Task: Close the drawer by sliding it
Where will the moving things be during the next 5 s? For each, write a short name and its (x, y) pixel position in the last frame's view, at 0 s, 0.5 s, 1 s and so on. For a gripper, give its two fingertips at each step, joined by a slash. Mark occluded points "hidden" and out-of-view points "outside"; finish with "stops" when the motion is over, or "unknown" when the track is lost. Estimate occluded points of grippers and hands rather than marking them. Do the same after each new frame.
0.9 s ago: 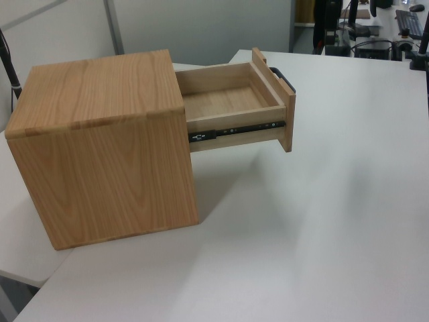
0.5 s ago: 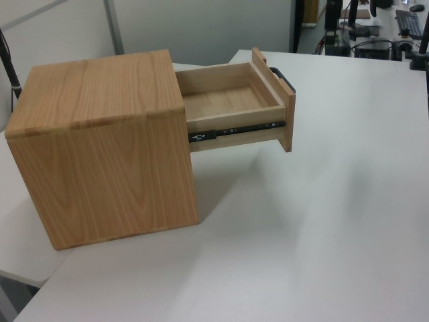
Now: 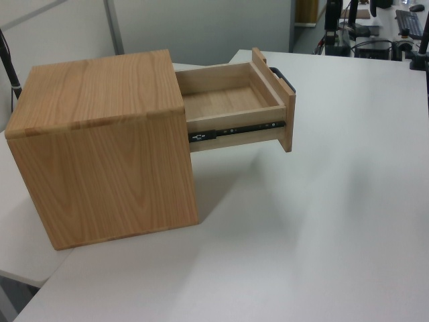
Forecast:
wooden drawer with black handle: (217, 105) (217, 105) (217, 105) (215, 106) (189, 109) (156, 114) (136, 116) (122, 118) stops
gripper: (334, 31)/(330, 45) (331, 34)/(333, 48) (312, 64)/(316, 74) (287, 85)/(287, 85) (261, 90)/(261, 91) (230, 95)/(230, 95) (208, 99)/(207, 99) (194, 100)/(194, 100) (199, 92)/(199, 92) (278, 71)/(256, 79) (347, 24)/(328, 35)

